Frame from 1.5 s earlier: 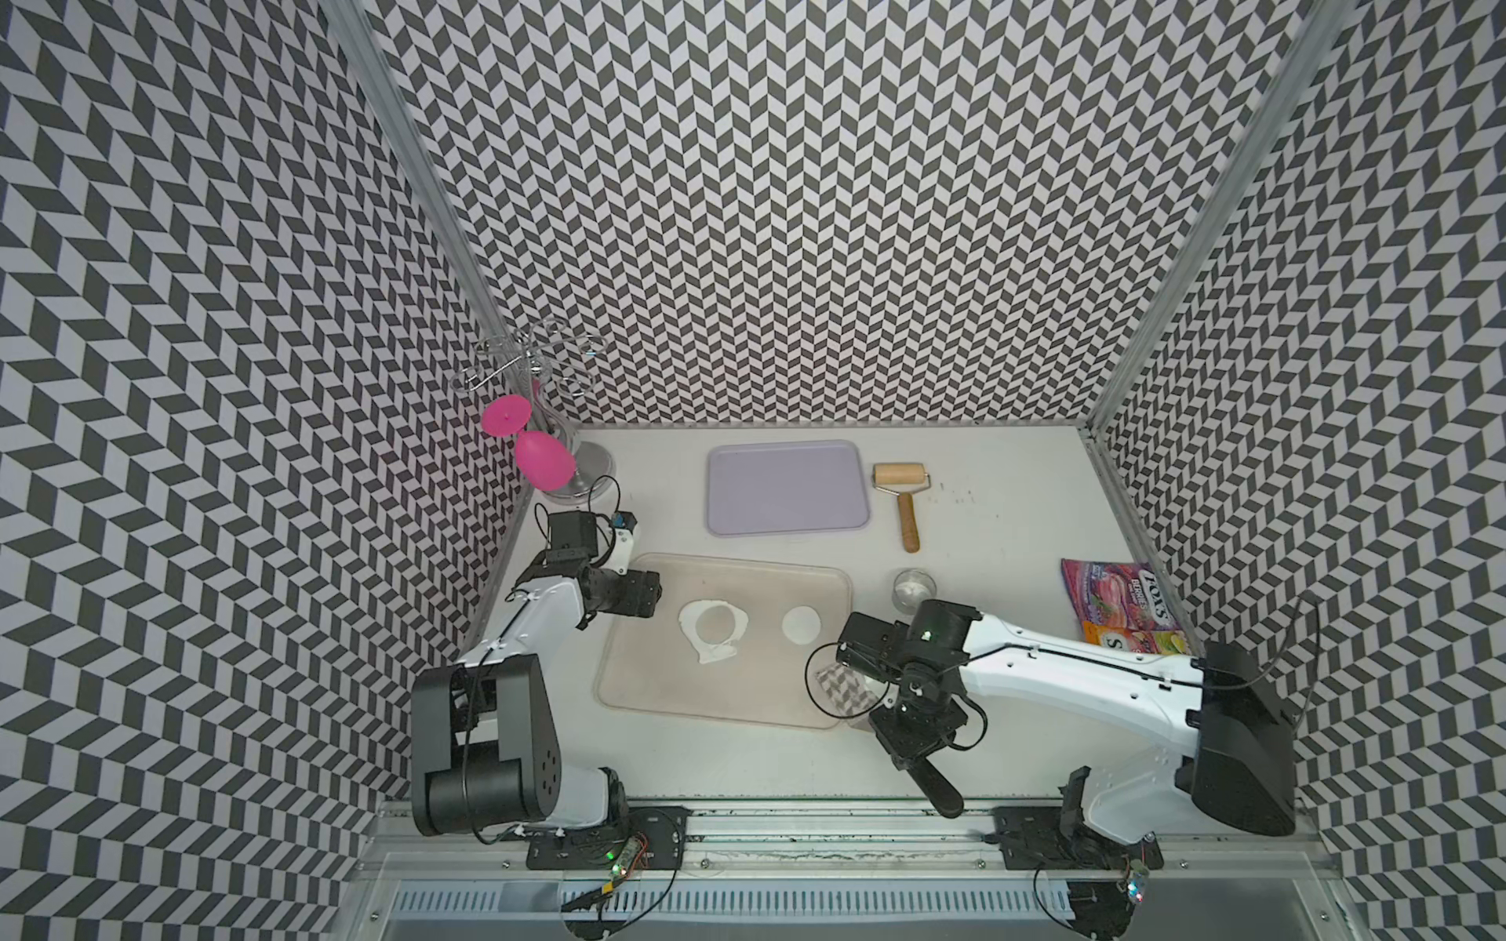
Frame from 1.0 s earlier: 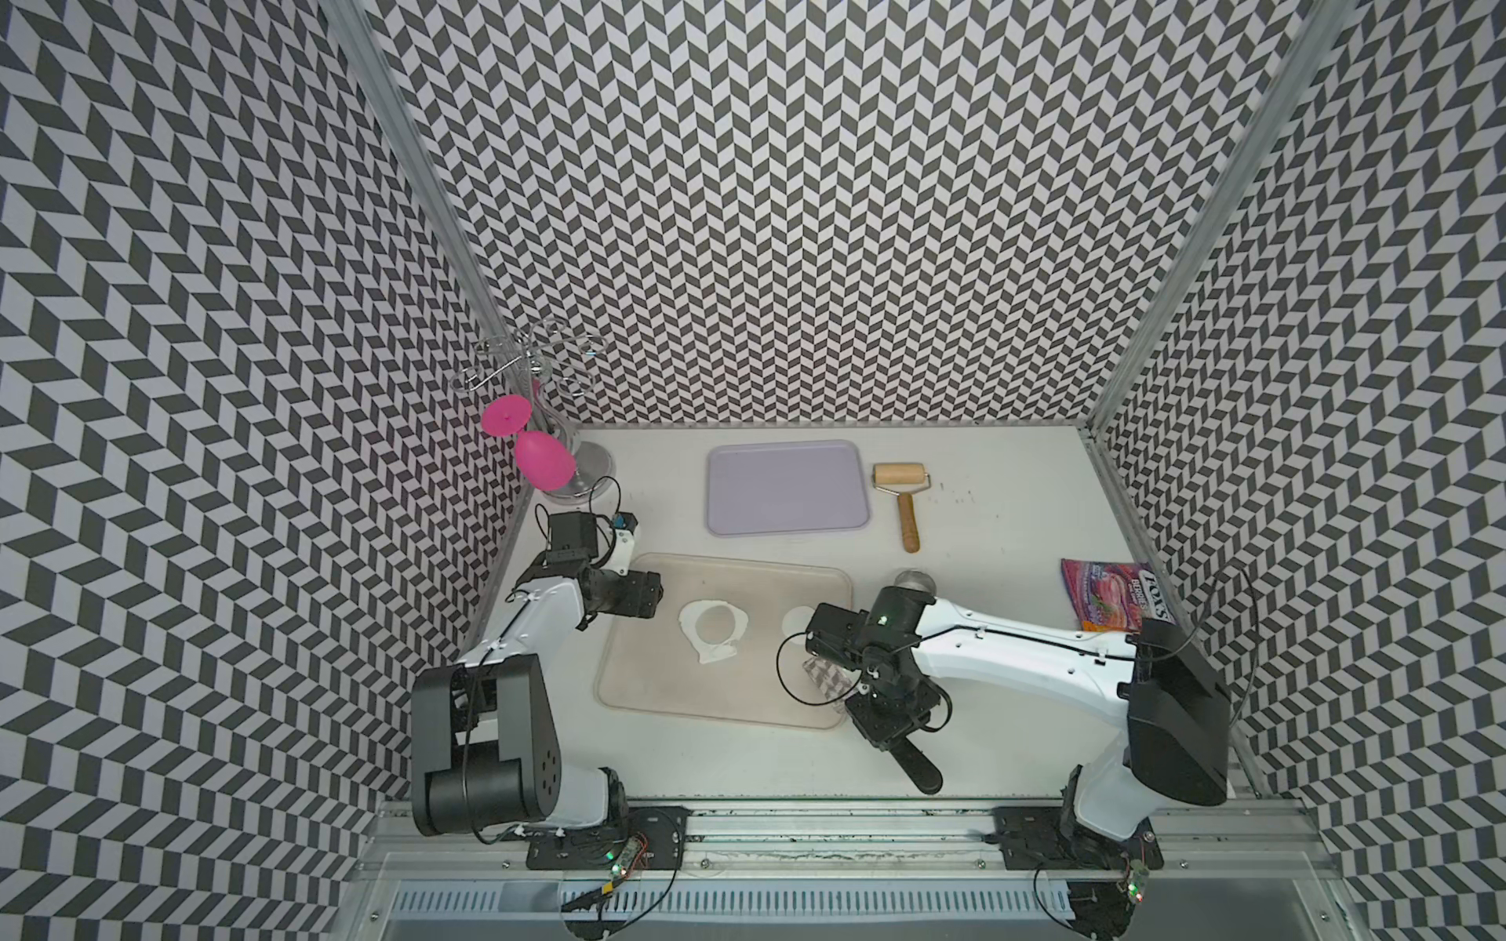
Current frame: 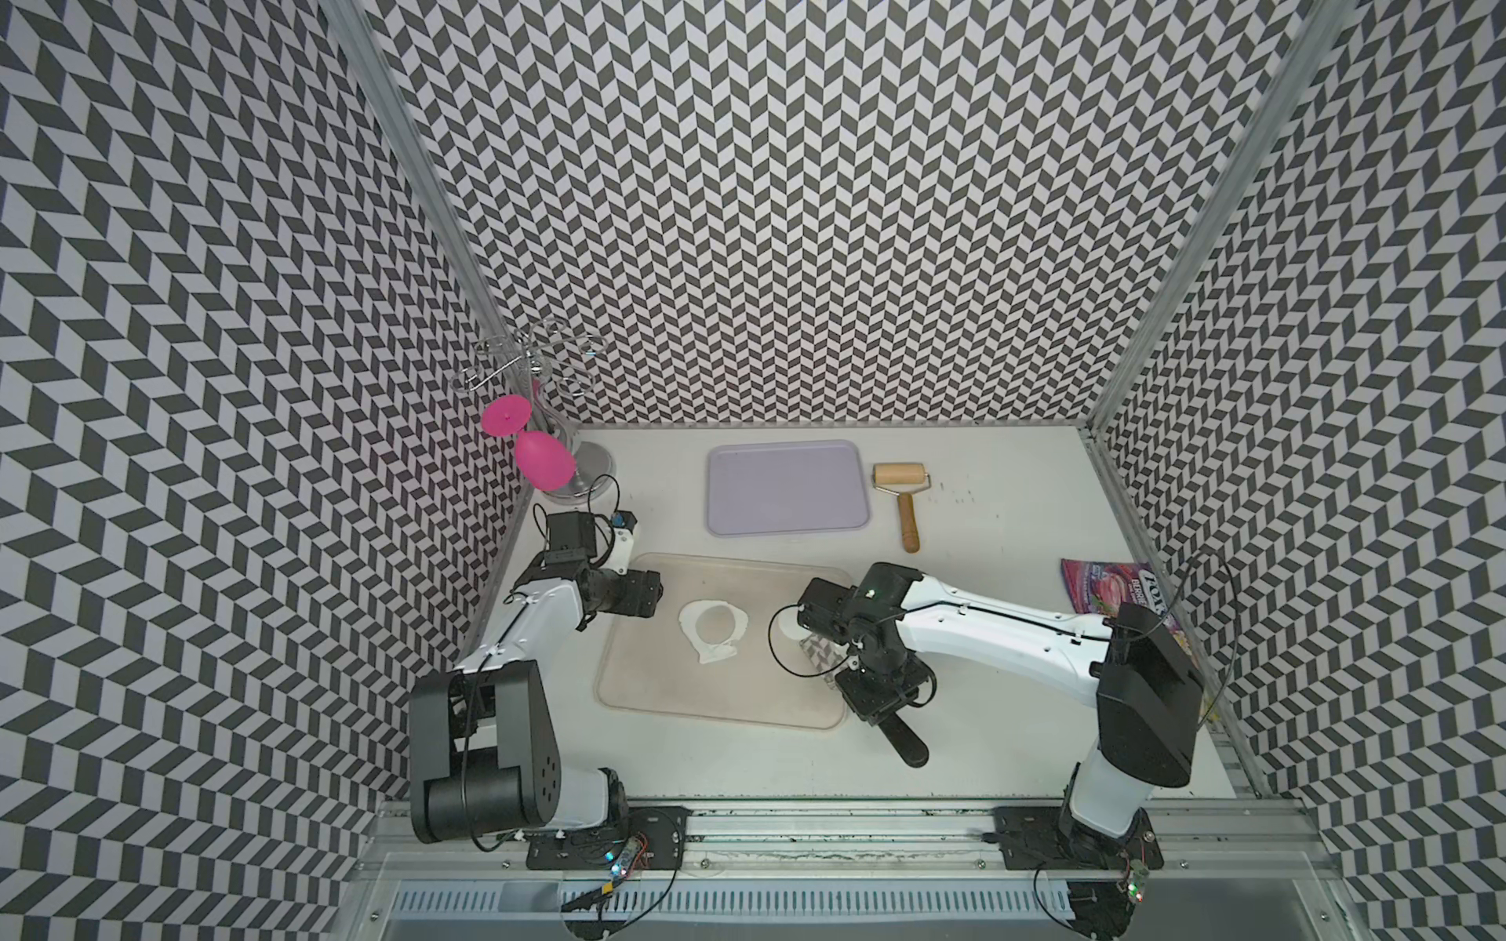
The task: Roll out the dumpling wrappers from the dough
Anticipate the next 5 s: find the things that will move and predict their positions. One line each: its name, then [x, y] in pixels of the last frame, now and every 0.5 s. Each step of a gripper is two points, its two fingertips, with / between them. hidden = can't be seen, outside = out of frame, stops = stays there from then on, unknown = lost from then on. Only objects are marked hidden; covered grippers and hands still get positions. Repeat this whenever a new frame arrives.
metal spatula with black handle: [859, 692] [844, 678] [829, 664] [834, 670] [843, 682] [841, 682] [833, 670] [822, 658] [813, 655] [805, 652] [795, 647]
round white dough wrapper: [795, 623] [788, 613] [780, 602] [779, 600] [779, 600] [779, 600] [777, 598] [769, 588] [765, 588] stops
robot's right gripper: [873, 720]/[887, 711] [871, 708]/[884, 700] [842, 690]/[855, 682] [833, 682]/[846, 675] [859, 712]/[873, 705] [851, 713]/[864, 705] [848, 699]/[862, 691] [833, 686]/[846, 678] [824, 679]/[837, 672] [808, 667]/[821, 660] [804, 667]/[817, 661]

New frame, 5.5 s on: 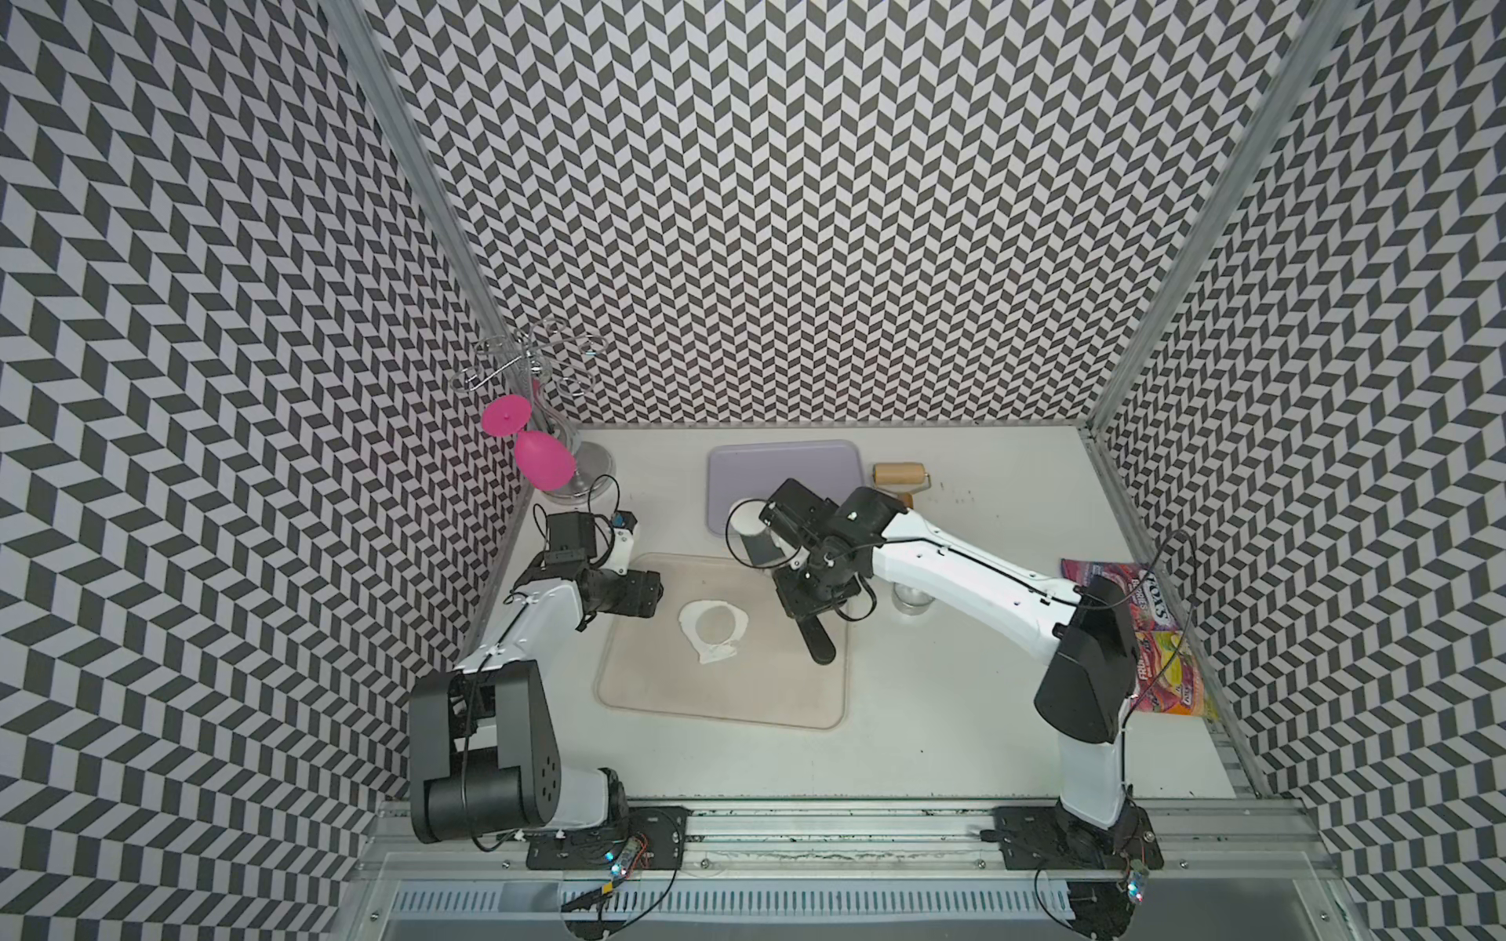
metal spatula with black handle: [786, 586] [802, 527] [825, 523] [843, 522] [840, 522] [831, 520] [830, 526] [834, 523] [835, 518] [835, 511] [835, 505]
round white dough wrapper: [748, 520] [781, 475] [806, 470] [825, 467] [817, 465] [806, 463] [799, 472] [796, 471] [787, 477] [774, 487] [760, 497]
robot's right gripper: [792, 609]/[806, 604] [806, 549]/[820, 546] [836, 552]/[849, 549] [848, 544]/[859, 539] [851, 543]/[862, 537] [833, 547]/[844, 540] [830, 543]/[841, 536] [833, 541]/[843, 534] [835, 551]/[845, 544] [823, 540]/[833, 533] [831, 533]/[843, 527]

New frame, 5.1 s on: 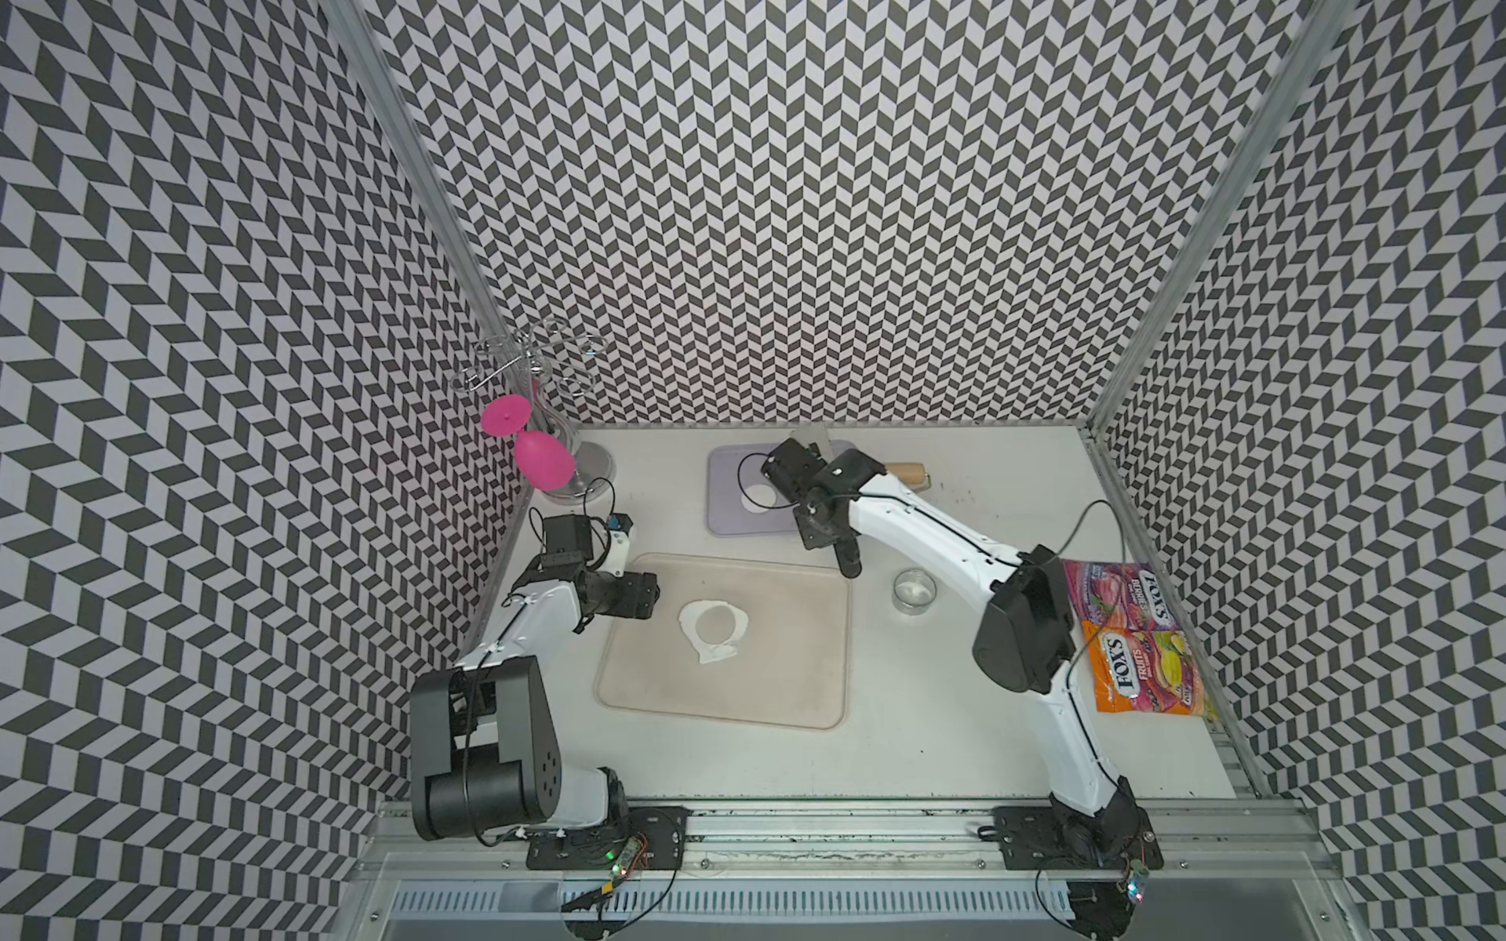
metal spatula with black handle: [835, 503] [940, 533] [965, 574] stops
robot's left gripper: [611, 587]/[657, 593] [616, 573]/[661, 580] [618, 574]/[663, 581] [618, 573]/[663, 581] [607, 547]/[662, 559] [616, 549]/[669, 557] [616, 535]/[673, 539] stops
robot's right gripper: [831, 524]/[845, 520] [948, 560]/[962, 564] [957, 597]/[970, 600] [952, 577]/[992, 584] [973, 523]/[1030, 533] [1000, 521]/[1064, 527] [996, 549]/[1056, 549] [985, 534]/[1041, 531] stops

